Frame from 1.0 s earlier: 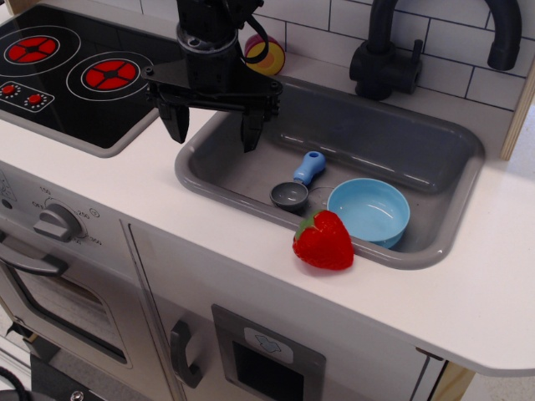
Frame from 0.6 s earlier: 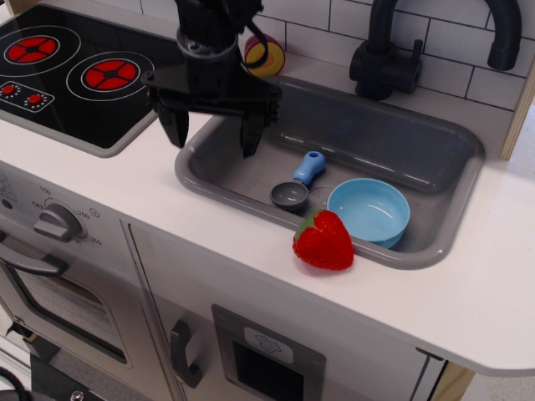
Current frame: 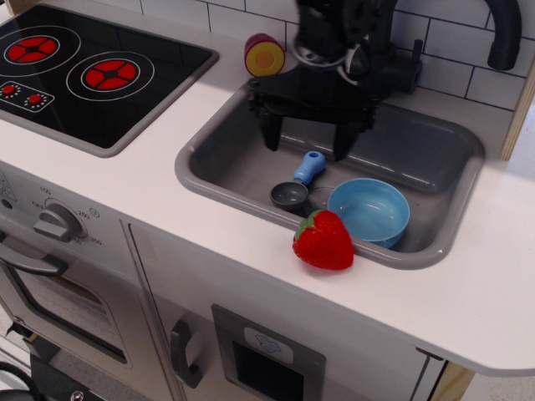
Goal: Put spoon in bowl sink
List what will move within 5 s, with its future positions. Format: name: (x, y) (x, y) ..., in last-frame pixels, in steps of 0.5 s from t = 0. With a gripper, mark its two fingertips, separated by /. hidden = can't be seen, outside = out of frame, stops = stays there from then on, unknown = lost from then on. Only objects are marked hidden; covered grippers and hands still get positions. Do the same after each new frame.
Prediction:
gray spoon with blue handle: (299, 181) (299, 181) (299, 181) (301, 183) (300, 188) (314, 177) (329, 165) (357, 177) (374, 191) (366, 201) (366, 200)
black robot gripper: (273, 151)/(339, 161) (278, 154)/(339, 164) (281, 172)/(338, 183) (293, 174)/(337, 184) (292, 178)/(322, 184) (303, 166)/(335, 170) (315, 155)/(348, 155) (341, 165)/(374, 165) (358, 175)/(390, 176) (340, 170)/(392, 172) (332, 150)/(397, 151)

